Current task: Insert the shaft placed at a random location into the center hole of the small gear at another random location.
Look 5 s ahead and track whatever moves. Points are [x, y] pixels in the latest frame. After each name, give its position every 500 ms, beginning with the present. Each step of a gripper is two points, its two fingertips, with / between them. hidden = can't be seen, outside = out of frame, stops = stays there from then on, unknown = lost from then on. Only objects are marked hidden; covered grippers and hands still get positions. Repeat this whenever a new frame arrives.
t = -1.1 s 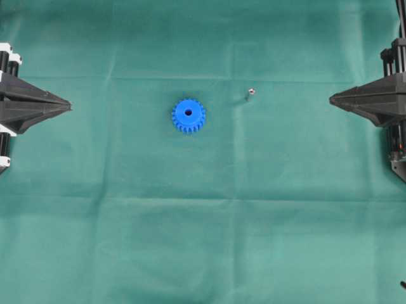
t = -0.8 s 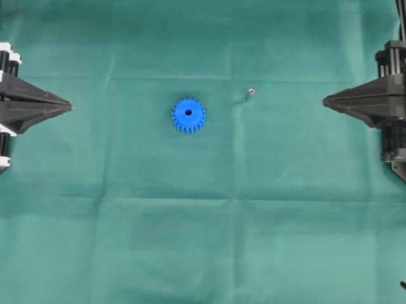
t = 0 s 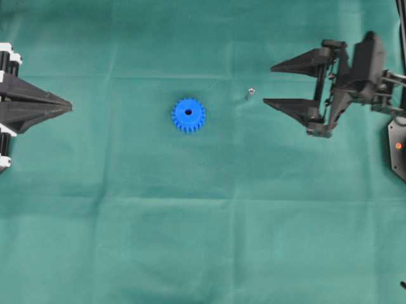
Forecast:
small metal shaft: [250, 95] [250, 95] [250, 95] [250, 92] [252, 84] [247, 86] [214, 96] [186, 103] [183, 104] stops
robot's right gripper: [261, 101]/[268, 65] [244, 100]/[254, 69] [243, 93]/[247, 79] [244, 88]/[246, 84] [247, 78]/[248, 73] [244, 79]/[245, 74] [204, 93]/[205, 88] [175, 100]/[176, 94] [175, 100]/[175, 95] [175, 104]/[176, 99] [175, 104]/[176, 98]

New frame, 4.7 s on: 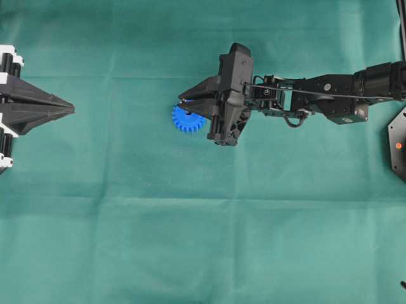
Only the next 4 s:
small metal shaft: [183, 106] [184, 105] [186, 107] [187, 110] [188, 112] stops
robot's right gripper: [175, 104]/[176, 99] [176, 101]/[176, 96] [176, 103]/[177, 97] [178, 108]/[179, 103] [180, 111]/[180, 106] [179, 116]/[181, 102] [176, 119]/[180, 90] [178, 116]/[183, 86] [204, 116]/[208, 85]

